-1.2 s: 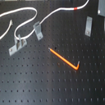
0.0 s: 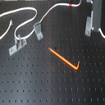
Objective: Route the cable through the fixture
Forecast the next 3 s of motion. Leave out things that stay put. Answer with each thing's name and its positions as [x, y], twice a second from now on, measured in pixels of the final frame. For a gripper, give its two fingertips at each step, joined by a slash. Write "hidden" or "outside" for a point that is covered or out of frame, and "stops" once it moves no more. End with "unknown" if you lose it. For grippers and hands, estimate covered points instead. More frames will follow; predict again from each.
white cable with red mark: [42, 20] [42, 19] [42, 18] [42, 17] [42, 17] stops
robot gripper: [89, 1]/[89, 0] [83, 6]/[84, 5] [80, 10]/[82, 8] [81, 13]/[82, 12] [79, 17]/[80, 15] [74, 20]/[75, 18] [73, 21]/[74, 19]

